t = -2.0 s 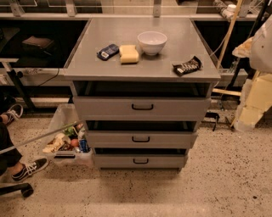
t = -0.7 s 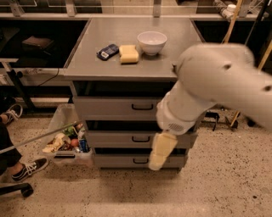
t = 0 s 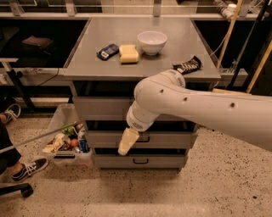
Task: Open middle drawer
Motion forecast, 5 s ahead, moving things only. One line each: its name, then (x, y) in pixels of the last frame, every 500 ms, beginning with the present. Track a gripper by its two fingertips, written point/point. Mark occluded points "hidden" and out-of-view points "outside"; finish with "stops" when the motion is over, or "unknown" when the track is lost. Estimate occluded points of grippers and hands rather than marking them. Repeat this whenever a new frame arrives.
robot gripper: (122, 154)/(127, 148) (123, 154)/(128, 148) (139, 155)/(143, 149) (154, 157)/(157, 150) (153, 156)/(156, 149) (151, 154)/(154, 147) (150, 151)/(154, 145) (148, 153)/(152, 147) (147, 154)/(151, 147) (149, 152)/(153, 145) (153, 149)/(158, 139)

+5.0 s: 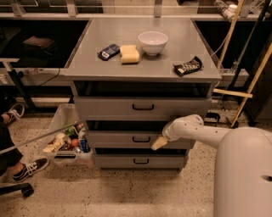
grey drawer with black handle: (141, 134) (141, 134) (141, 134) (141, 134) (141, 135) (141, 136) (141, 137) (141, 138) stops
robot gripper: (153, 149)/(158, 139) (155, 144)/(161, 132) (156, 141)/(162, 131) (157, 141)/(162, 132) (157, 142)/(162, 133) (158, 143)/(163, 134) (158, 145)/(163, 136) (159, 147)/(164, 138) (159, 148)/(164, 139) (159, 149)/(164, 139) (160, 151)/(164, 141)

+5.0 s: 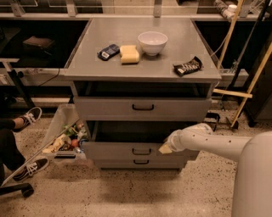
grey drawer with black handle: (141, 140) (141, 141) (141, 142) (141, 142) (141, 143) (141, 143) (141, 143) (141, 144) stops
robot gripper: (160, 151)/(164, 141) (160, 152)/(165, 142) (161, 153)/(165, 143) (161, 154)/(165, 144) (162, 155)/(165, 145) (162, 156)/(166, 146) (161, 156)/(166, 147) (162, 158)/(166, 148) (162, 159)/(166, 149) (162, 160)/(166, 150) (162, 161)/(167, 151)

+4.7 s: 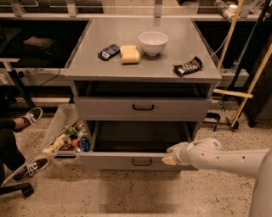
grey drawer with black handle: (141, 146) (141, 146) (141, 147) (141, 147) (141, 148) (141, 149) (141, 149) (141, 149) stops
robot gripper: (162, 160)/(167, 150) (162, 161)/(167, 151) (163, 162)/(167, 153) (163, 163)/(167, 153) (163, 164)/(167, 155) (163, 165)/(168, 156) (163, 166)/(168, 157) (164, 167)/(169, 158) (165, 168)/(170, 159) (166, 169)/(170, 160) (166, 171)/(171, 161)

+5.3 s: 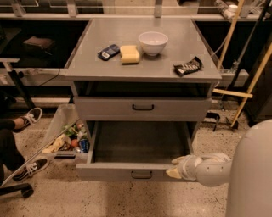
robot gripper: (167, 172)/(172, 162) (167, 174)/(172, 163) (167, 175)/(172, 164) (168, 176)/(173, 166) (168, 178)/(174, 167) (168, 178)/(174, 168) (168, 179)/(174, 169) stops

